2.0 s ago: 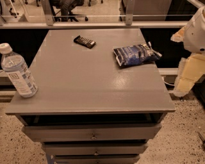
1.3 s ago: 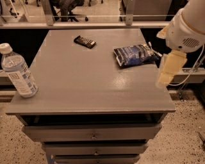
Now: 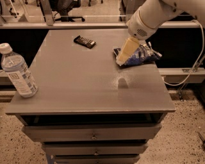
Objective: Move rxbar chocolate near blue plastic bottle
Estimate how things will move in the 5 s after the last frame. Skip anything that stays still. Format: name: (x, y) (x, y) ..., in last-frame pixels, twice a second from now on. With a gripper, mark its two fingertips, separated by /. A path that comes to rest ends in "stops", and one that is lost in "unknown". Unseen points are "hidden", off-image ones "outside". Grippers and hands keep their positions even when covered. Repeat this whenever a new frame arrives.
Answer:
black RXBAR chocolate bar: (85, 42) (85, 42) (85, 42) (85, 42) (85, 42) (85, 42) (85, 42) (85, 41) (85, 39) (86, 40) (83, 46)
robot gripper: (119, 63)/(127, 24) (106, 54)/(119, 25) (94, 45)/(108, 27) (86, 44)/(100, 30) (79, 44)/(92, 33) (79, 45)/(89, 35) (80, 45)/(85, 39) (80, 44)/(85, 39) (83, 41)/(86, 36) (83, 43)/(86, 37) (81, 50)/(83, 43)

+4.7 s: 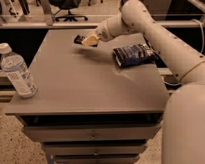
black RXBAR chocolate bar: (86, 41) (82, 49) (78, 53) (74, 57) (69, 62) (65, 67) (63, 72) (60, 76) (57, 79) (54, 81) (53, 83)
robot gripper: (83, 44)/(86, 39) (79, 52)/(82, 45) (76, 57)/(78, 49) (72, 61)/(74, 52) (66, 67)/(69, 56) (62, 72)/(65, 62) (60, 77)/(62, 66) (57, 80)/(59, 70) (54, 83)/(56, 73) (51, 86)/(53, 75) (55, 85)/(58, 68)

